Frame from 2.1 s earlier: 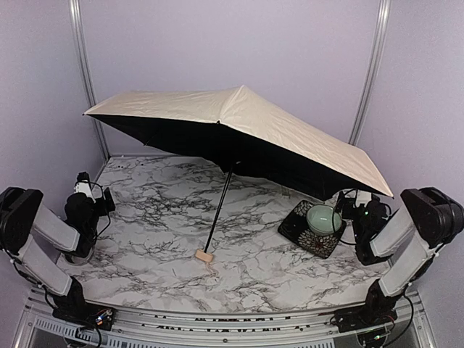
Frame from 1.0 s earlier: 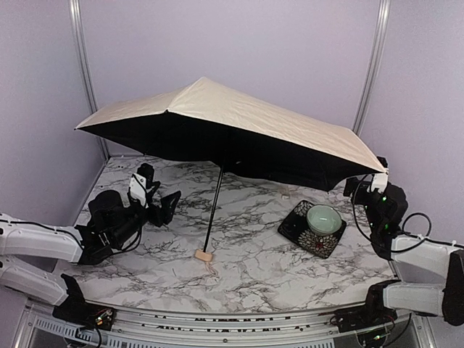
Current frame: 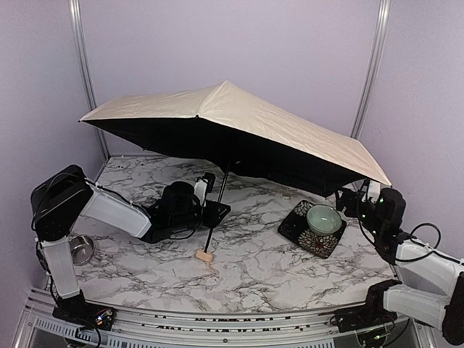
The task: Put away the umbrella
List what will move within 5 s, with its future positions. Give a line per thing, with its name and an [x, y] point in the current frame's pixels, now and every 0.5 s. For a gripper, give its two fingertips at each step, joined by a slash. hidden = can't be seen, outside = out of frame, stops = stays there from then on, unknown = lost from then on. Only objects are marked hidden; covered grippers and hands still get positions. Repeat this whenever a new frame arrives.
beige and black folding umbrella: [238, 139] [221, 120] [207, 87] [211, 116] [215, 163] [218, 183] [220, 185] [221, 185] [224, 184] [230, 182] [222, 185]
robot's left gripper: [224, 208]/[229, 208] [225, 201]/[227, 201] [223, 174]/[224, 175] [220, 204]/[220, 205] [223, 217]/[223, 218] stops
robot's right gripper: [336, 188]/[356, 192] [329, 183]/[347, 185] [288, 181]/[300, 172] [227, 141]/[236, 129] [197, 138]/[212, 127] [204, 123]/[219, 116] [212, 100]/[216, 101] [220, 93]/[222, 95] [220, 94]/[221, 95] [219, 95]/[220, 96] [222, 98]/[222, 100]

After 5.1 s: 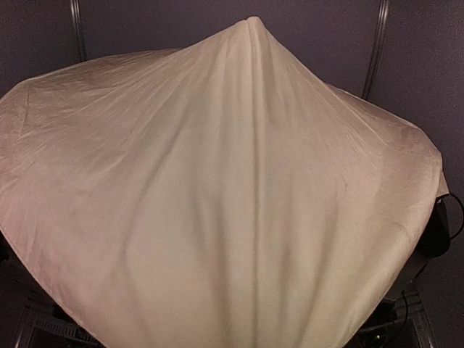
beige and black folding umbrella: [218, 187] [223, 191] [214, 191] [211, 176] [212, 161] [210, 152] [209, 144] [209, 139] [198, 173] [198, 155] [202, 138]
robot's left gripper: [224, 216]/[225, 217] [224, 217]/[224, 218] [227, 210]/[228, 211] [222, 207]/[223, 208] [218, 206]/[219, 207] [212, 205]/[213, 206] [211, 205]/[211, 205] [220, 207]/[221, 207] [211, 180]/[212, 181] [203, 178]/[207, 183] [204, 202]/[214, 221]
robot's right gripper: [221, 102]/[221, 102] [222, 103]/[223, 103] [230, 96]/[231, 96] [216, 107]/[219, 107] [211, 130]/[214, 129] [209, 138]/[213, 138] [211, 143]/[215, 143] [207, 149]/[211, 149] [192, 173]/[196, 172] [188, 161]/[192, 159] [200, 148]/[204, 147]

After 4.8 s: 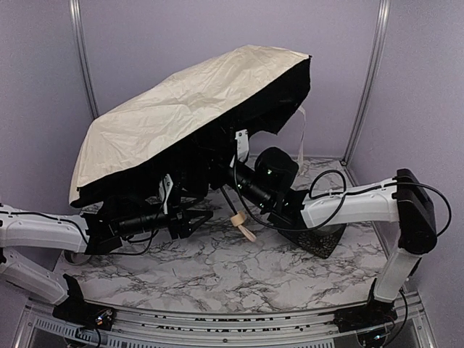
beige and black folding umbrella: [197, 134] [210, 145] [215, 157] [223, 176] [231, 180] [235, 178] [235, 186] [233, 197] [227, 204] stops
robot's left gripper: [203, 197]/[212, 213] [202, 204]/[211, 225] [214, 211]/[222, 216] [199, 225]/[209, 226] [202, 229]/[214, 230] [198, 229]/[210, 230] [195, 219]/[209, 221] [197, 210]/[212, 214] [203, 189]/[220, 198] [200, 189]/[217, 198] [199, 192]/[216, 201]
robot's right gripper: [197, 150]/[201, 148] [216, 170]/[220, 169] [216, 174]/[220, 174] [218, 199]/[222, 199] [220, 196]/[236, 195] [226, 197]/[252, 188] [243, 201]/[257, 194] [231, 227]/[246, 214] [236, 227]/[250, 216] [238, 213]/[251, 205] [237, 224]/[247, 217]

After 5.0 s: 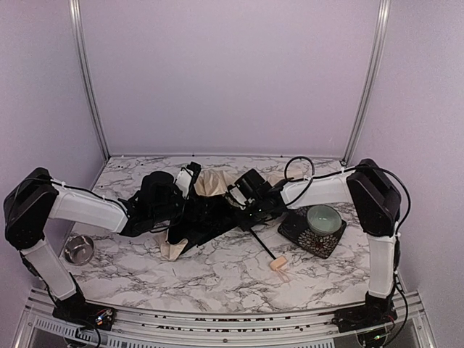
beige and black folding umbrella: [226, 207] [223, 203] [196, 145] [172, 104] [185, 92] [182, 103] [172, 111] [165, 139] [165, 145] [160, 153] [177, 147]
robot's left gripper: [199, 192]/[216, 201] [194, 195]/[210, 203] [189, 187]/[207, 201] [199, 195]/[215, 214] [196, 196]/[210, 210] [195, 191]/[201, 197] [183, 196]/[190, 201] [177, 197]/[184, 202] [176, 198]/[183, 203] [176, 180]/[184, 185] [180, 179]/[189, 187]
robot's right gripper: [237, 224]/[247, 217] [236, 218]/[240, 216] [214, 144]/[219, 142] [190, 119]/[196, 118] [195, 113]/[202, 112] [193, 117]/[200, 116] [184, 129]/[190, 127] [173, 161]/[179, 159] [172, 170]/[177, 168] [167, 177]/[172, 176] [173, 174]/[178, 173]

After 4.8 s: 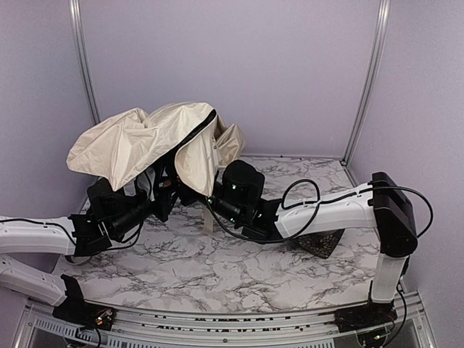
beige and black folding umbrella: [160, 149] [203, 144] [231, 146] [217, 185] [203, 230] [202, 238] [202, 238] [203, 236] [210, 220] [210, 209] [204, 208]
robot's left gripper: [177, 176]/[184, 182] [193, 201]/[200, 217] [180, 211]/[185, 236] [153, 177]/[170, 191] [159, 195]/[177, 203] [173, 206]/[186, 217] [182, 224]/[195, 236] [192, 234]/[198, 240] [202, 219]/[202, 219] [204, 200]/[204, 200] [171, 194]/[189, 199]
robot's right gripper: [167, 173]/[173, 172] [211, 178]/[215, 177] [252, 152]/[257, 148] [231, 197]/[233, 190] [221, 247]/[225, 214] [245, 213]/[261, 195] [245, 232]/[253, 225] [246, 228]/[246, 228] [211, 198]/[211, 198] [210, 262]/[210, 262] [201, 281]/[203, 278]

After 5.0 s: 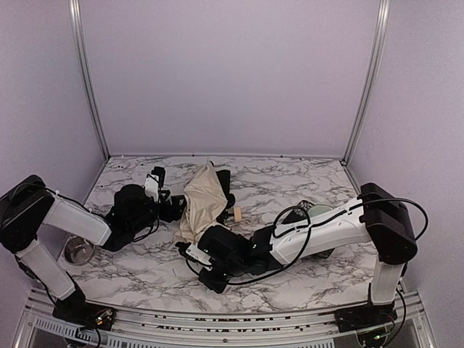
beige and black folding umbrella: [204, 208] [202, 213] [201, 215] [201, 215] [202, 215] [204, 210] [215, 195] [222, 175] [234, 171] [237, 167] [237, 160]
robot's left gripper: [169, 192]/[187, 197] [153, 196]/[177, 200] [144, 195]/[161, 197] [172, 226]/[183, 233] [189, 241]/[199, 247] [195, 249]/[195, 249] [192, 245]/[193, 245] [195, 236]/[195, 236] [208, 235]/[209, 238] [176, 195]/[180, 212] [179, 161]/[187, 170]
robot's right gripper: [200, 281]/[202, 278] [181, 299]/[188, 277] [180, 270]/[193, 238] [229, 217]/[240, 201] [220, 219]/[225, 203] [219, 219]/[221, 211] [241, 207]/[242, 204] [248, 181]/[250, 178] [262, 179]/[264, 175] [265, 175]/[267, 170] [258, 175]/[260, 170]

